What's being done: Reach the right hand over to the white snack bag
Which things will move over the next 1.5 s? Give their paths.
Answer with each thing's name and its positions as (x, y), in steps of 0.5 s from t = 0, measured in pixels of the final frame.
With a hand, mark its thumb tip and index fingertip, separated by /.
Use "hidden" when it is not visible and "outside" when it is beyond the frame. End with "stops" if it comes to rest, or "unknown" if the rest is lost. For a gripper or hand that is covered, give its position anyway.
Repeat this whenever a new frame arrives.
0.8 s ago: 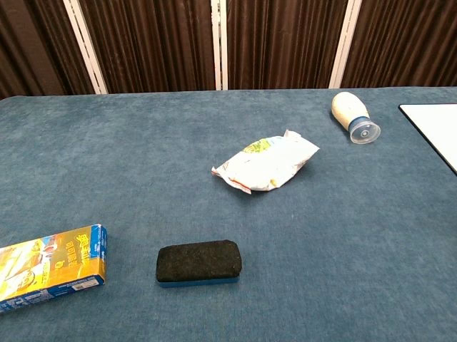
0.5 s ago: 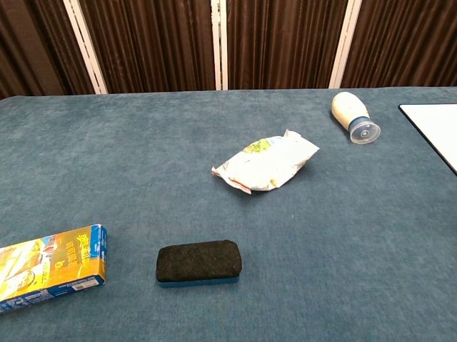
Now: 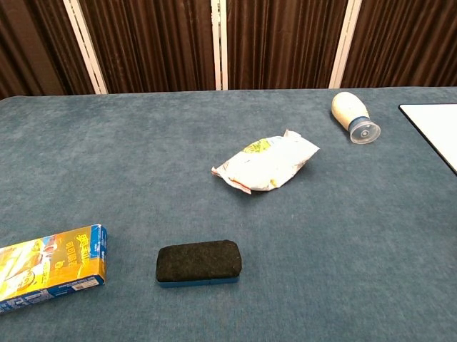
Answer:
right hand: outside (426, 182)/(378, 131) (348, 177)/(309, 146) (295, 170)/(266, 147)

